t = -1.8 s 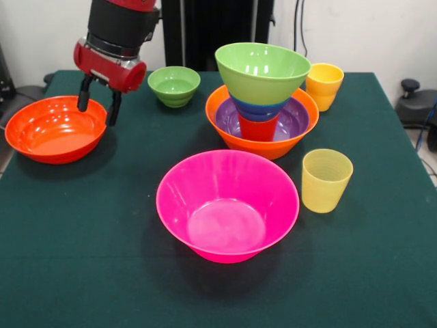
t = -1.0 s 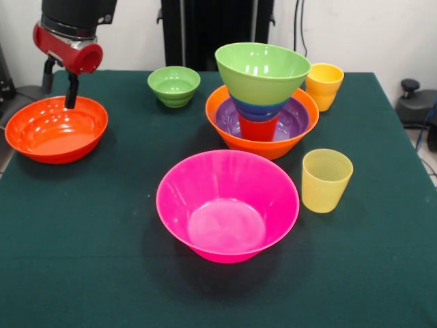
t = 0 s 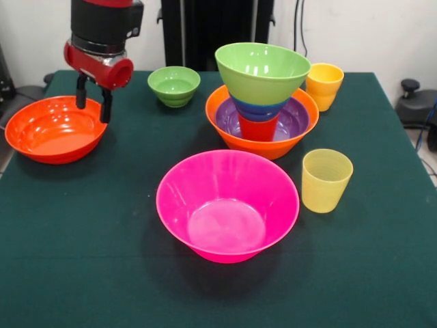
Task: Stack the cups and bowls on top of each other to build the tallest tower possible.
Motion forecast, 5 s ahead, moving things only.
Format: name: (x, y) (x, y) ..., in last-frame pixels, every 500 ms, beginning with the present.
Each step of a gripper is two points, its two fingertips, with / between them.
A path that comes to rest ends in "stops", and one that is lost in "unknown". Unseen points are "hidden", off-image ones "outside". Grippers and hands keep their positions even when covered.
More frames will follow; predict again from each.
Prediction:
red-orange shallow bowl: (57, 130) (57, 130) (57, 130) (57, 130) (57, 130) (57, 130) (53, 128) (52, 127) (41, 126) (42, 118) (72, 83)
gripper: (103, 123)/(86, 113) (126, 134)/(109, 124) (129, 140)/(111, 129) (122, 135)/(102, 122) (104, 140)/(85, 128) (103, 148)/(83, 136) (96, 149)/(78, 137) (98, 149)/(80, 138) (83, 146)/(82, 145) (81, 130)/(81, 130) (96, 97)/(96, 97)

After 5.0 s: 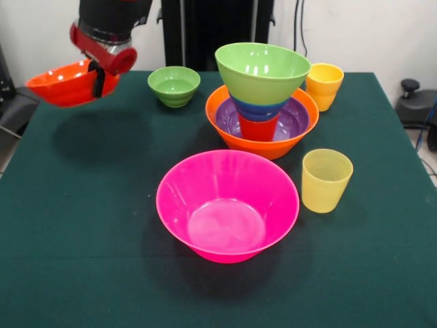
red-orange shallow bowl: (72, 83) (105, 54) (108, 8) hidden (124, 4) (168, 23) (203, 37) (228, 27) (255, 19) (288, 16) (296, 17)
gripper: (97, 96)/(97, 96) (139, 67)/(139, 67) (145, 21)/(145, 21) outside (170, 18)/(170, 18) (216, 44)/(216, 44) (249, 64)/(249, 64) (267, 59)/(267, 59) (291, 44)/(291, 44) (321, 45)/(321, 45) (321, 48)/(321, 48)

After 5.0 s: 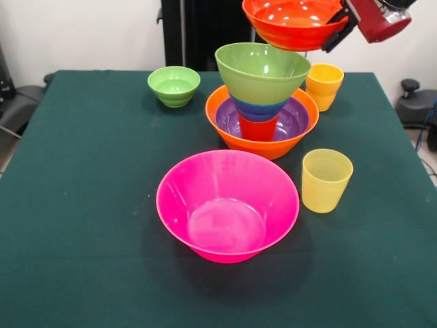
red-orange shallow bowl: (296, 17) (280, 16) (269, 15) (265, 22) (261, 39) (258, 48) (255, 47) (251, 44) (248, 42) (250, 42) (253, 44)
gripper: (321, 49)/(321, 49) (300, 49)/(300, 49) (289, 46)/(289, 46) (286, 52)/(286, 52) (285, 72)/(285, 72) (283, 76)/(283, 76) (280, 75)/(280, 75) (274, 73)/(274, 73) (270, 71)/(270, 71) (273, 72)/(273, 72) (276, 73)/(276, 73)

